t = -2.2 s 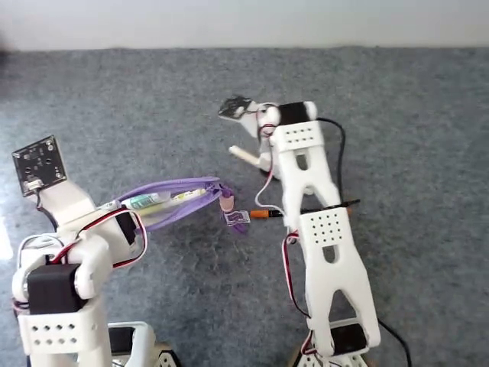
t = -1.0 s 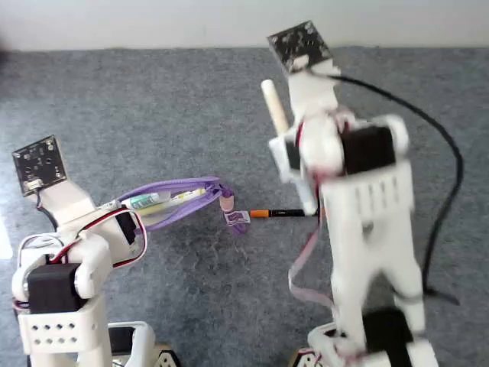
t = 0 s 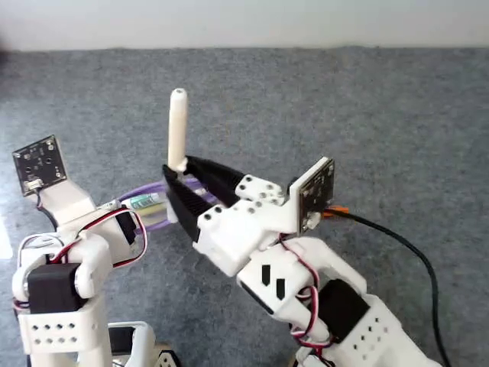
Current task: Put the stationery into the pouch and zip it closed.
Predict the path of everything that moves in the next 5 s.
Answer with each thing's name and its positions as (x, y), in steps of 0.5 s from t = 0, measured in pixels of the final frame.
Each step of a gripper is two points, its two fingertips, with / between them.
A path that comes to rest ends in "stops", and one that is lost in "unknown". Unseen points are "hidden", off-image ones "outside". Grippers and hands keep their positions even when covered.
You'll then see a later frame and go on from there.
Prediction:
cream highlighter: (175, 157) (172, 186) (168, 208) (164, 206) stops
black marker with orange caps: (300, 213) (300, 213) (300, 213) (300, 213) (300, 213) (300, 213) hidden (304, 212) (302, 215) (265, 197) (205, 162)
right gripper: (164, 166)/(186, 158) (166, 179)/(186, 167) (172, 191)/(193, 173) (232, 208)/(247, 188) (282, 222)/(289, 202) (281, 223)/(291, 199) (277, 218)/(287, 201) (284, 206)/(292, 199) (287, 195)/(295, 190) (253, 168)/(264, 165) (197, 129)/(214, 127)

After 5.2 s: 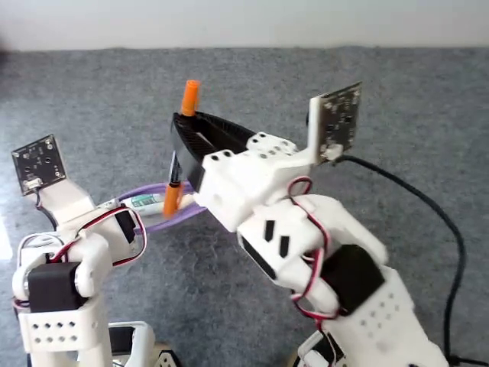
cream highlighter: (164, 206) (164, 208) (164, 207) (164, 206) (164, 206) (164, 206) (164, 206) (164, 206) (164, 206) (164, 206) (187, 194)
black marker with orange caps: (181, 148) (190, 179) (162, 205) (158, 205) (159, 206) (159, 206) (159, 206) (159, 206) (159, 206) (159, 206) (183, 193)
clear pouch with purple zipper: (162, 209) (162, 210) (164, 209) (162, 209) (162, 209) (162, 209) (162, 209) (162, 209) (162, 209) (162, 209) (183, 194)
green and white glue stick: (146, 200) (146, 200) (148, 200) (146, 200) (146, 200) (146, 200) (146, 200) (146, 200) (146, 200) (146, 200) (168, 179)
left gripper: (122, 212)/(127, 216) (122, 212)/(127, 216) (123, 211)/(128, 215) (121, 211)/(126, 215) (122, 212)/(127, 216) (122, 212)/(127, 216) (122, 212)/(127, 216) (122, 212)/(127, 216) (122, 212)/(127, 216) (122, 212)/(127, 216) (129, 190)/(172, 176)
right gripper: (175, 114)/(194, 112) (190, 156)/(210, 153) (172, 207)/(201, 194) (200, 219)/(234, 201) (235, 226)/(261, 214) (223, 218)/(252, 203) (215, 211)/(244, 197) (215, 213)/(239, 200) (220, 206)/(237, 200) (231, 217)/(244, 213) (248, 235)/(258, 230)

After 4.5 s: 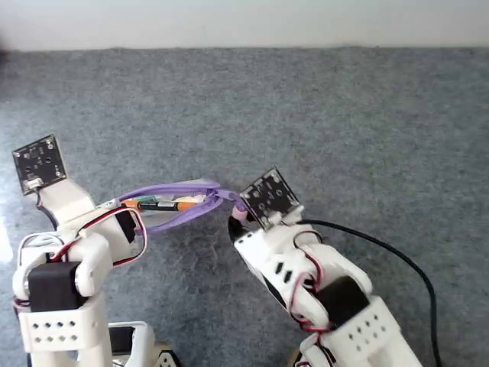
cream highlighter: (164, 206) (187, 194) (236, 180) (287, 190) (278, 211) (274, 220) (274, 220) (274, 220) (274, 220) (274, 220) (279, 213)
black marker with orange caps: (159, 206) (183, 193) (224, 176) (259, 185) (256, 205) (254, 214) (254, 215) (254, 215) (254, 215) (254, 214) (259, 209)
clear pouch with purple zipper: (162, 209) (183, 194) (230, 176) (273, 189) (259, 207) (252, 214) (252, 214) (252, 214) (252, 214) (252, 213) (257, 207)
green and white glue stick: (146, 200) (168, 179) (201, 159) (229, 168) (229, 177) (232, 182) (233, 183) (233, 183) (233, 183) (234, 180) (235, 177)
pale yellow pen: hidden hidden hidden (275, 193) (270, 216) (266, 226) (266, 226) (266, 226) (266, 226) (265, 226) (271, 220)
small white eraser: (112, 206) hidden hidden (262, 152) (256, 160) (256, 164) (257, 164) (257, 164) (257, 164) (260, 163) (261, 159)
left gripper: (122, 212)/(127, 216) (129, 190)/(172, 176) (169, 145)/(235, 136) (196, 121)/(264, 124) (184, 138)/(252, 146) (177, 141)/(245, 146) (84, 137)/(151, 123) (12, 157)/(62, 128) (0, 163)/(42, 131) (0, 164)/(41, 131) (15, 162)/(66, 135)
right gripper: (231, 217)/(244, 213) (248, 235)/(258, 230) (262, 241)/(272, 236) (278, 227)/(289, 223) (296, 200)/(304, 197) (301, 204)/(310, 200) (289, 244)/(299, 235) (244, 289)/(255, 274) (240, 312)/(252, 294) (245, 309)/(252, 299) (261, 288)/(267, 281)

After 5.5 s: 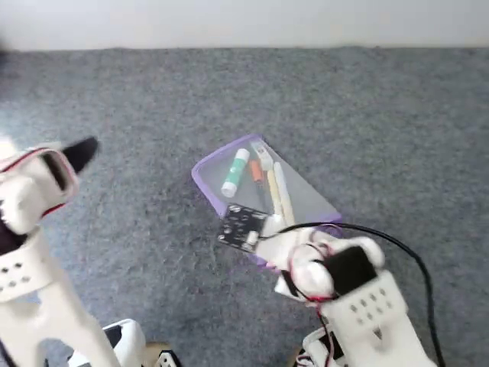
cream highlighter: (287, 205) (300, 170) (301, 151) (298, 151) (294, 154) (281, 147) hidden hidden hidden (277, 153) (261, 173)
black marker with orange caps: (266, 203) (280, 174) (281, 163) (280, 163) hidden hidden hidden hidden hidden (283, 157) (264, 179)
clear pouch with purple zipper: (264, 200) (281, 174) (292, 156) (293, 154) (293, 154) (284, 145) (268, 153) (252, 161) (261, 157) (275, 150) (251, 166)
green and white glue stick: (235, 173) (234, 167) (241, 165) hidden hidden hidden hidden hidden hidden (283, 183) (275, 200)
pale yellow pen: (279, 213) (293, 175) (296, 161) (291, 164) hidden hidden hidden hidden hidden (274, 161) (260, 177)
small white eraser: (262, 155) (262, 145) (264, 141) (264, 142) hidden hidden hidden hidden hidden (251, 180) (241, 183)
left gripper: (34, 159)/(96, 139) (147, 174)/(206, 192) (233, 180)/(281, 216) (254, 163)/(300, 205) (271, 170)/(298, 191) (278, 167)/(284, 171) (259, 174)/(267, 179) (241, 181)/(249, 186) (222, 181)/(237, 187) (202, 180)/(227, 187) (193, 161)/(219, 167)
right gripper: (280, 264)/(287, 257) (296, 210)/(303, 204) (300, 190)/(307, 184) (300, 190)/(307, 184) (300, 190)/(307, 184) (294, 186)/(329, 166) (304, 156)/(325, 141) (313, 125)/(322, 117) (317, 109)/(323, 101) (319, 96)/(325, 89) (276, 128)/(283, 120)

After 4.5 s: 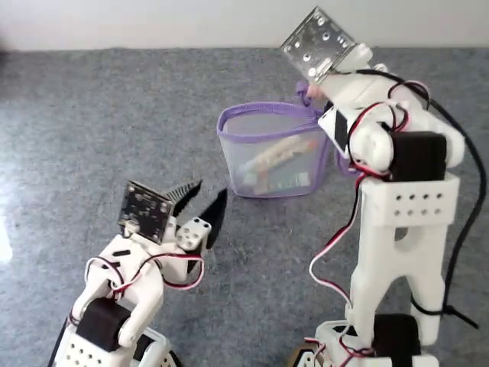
cream highlighter: (277, 153) (261, 173) (260, 181) hidden hidden hidden hidden (223, 188) hidden hidden hidden
black marker with orange caps: (283, 157) (264, 179) (260, 187) hidden hidden hidden hidden (215, 196) hidden hidden hidden
clear pouch with purple zipper: (275, 150) (251, 166) (258, 174) (248, 175) (237, 176) (223, 178) (214, 180) (217, 181) (223, 183) (218, 190) (207, 207)
green and white glue stick: (283, 183) (275, 200) (264, 220) hidden hidden hidden hidden (228, 221) hidden hidden hidden
pale yellow pen: (274, 161) (260, 177) hidden hidden hidden hidden hidden hidden hidden hidden hidden
small white eraser: (251, 180) (241, 183) hidden hidden hidden hidden hidden hidden hidden hidden hidden
left gripper: (202, 180)/(227, 187) (193, 161)/(219, 167) (205, 130)/(230, 136) (216, 148)/(252, 162) (227, 165)/(273, 188) (198, 168)/(258, 187) (183, 164)/(228, 172) (193, 163)/(218, 166) (206, 171)/(231, 177) (201, 175)/(224, 178) (195, 175)/(213, 177)
right gripper: (319, 96)/(325, 89) (276, 128)/(283, 120) (269, 143)/(276, 135) (254, 143)/(261, 135) (240, 142)/(245, 134) (226, 140)/(232, 132) (229, 141)/(234, 132) (238, 142)/(241, 133) (242, 140)/(246, 131) (253, 123)/(258, 115) (254, 100)/(259, 92)

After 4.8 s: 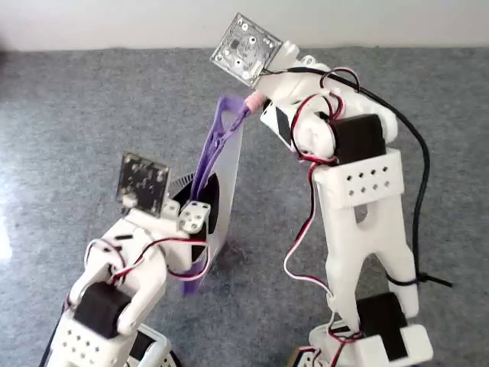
cream highlighter: hidden hidden hidden hidden hidden (206, 206) (230, 198) hidden (195, 221) stops
black marker with orange caps: hidden hidden hidden hidden hidden (206, 208) (231, 198) hidden (193, 214) (196, 214) (200, 214)
clear pouch with purple zipper: (212, 195) (200, 226) (206, 222) (209, 212) (204, 214) (199, 217) (218, 192) (225, 182) (211, 193) (205, 201) (214, 207)
green and white glue stick: hidden hidden hidden hidden hidden hidden (210, 222) hidden (252, 230) (243, 248) (245, 253)
left gripper: (197, 171)/(215, 173) (191, 181)/(209, 184) (196, 176)/(232, 189) (199, 171)/(239, 186) (194, 170)/(223, 179) (189, 170)/(207, 173) (182, 174)/(191, 176) (174, 172)/(199, 177) (170, 166)/(215, 178) (165, 168)/(210, 177) (173, 171)/(220, 182)
right gripper: (261, 101)/(266, 93) (243, 100)/(250, 91) (231, 100)/(238, 91) (230, 96)/(238, 87) (235, 88)/(243, 81) (241, 80)/(248, 74) (274, 76)/(279, 70) (262, 69)/(268, 63) (227, 71)/(236, 63) (220, 87)/(228, 77) (224, 106)/(233, 96)

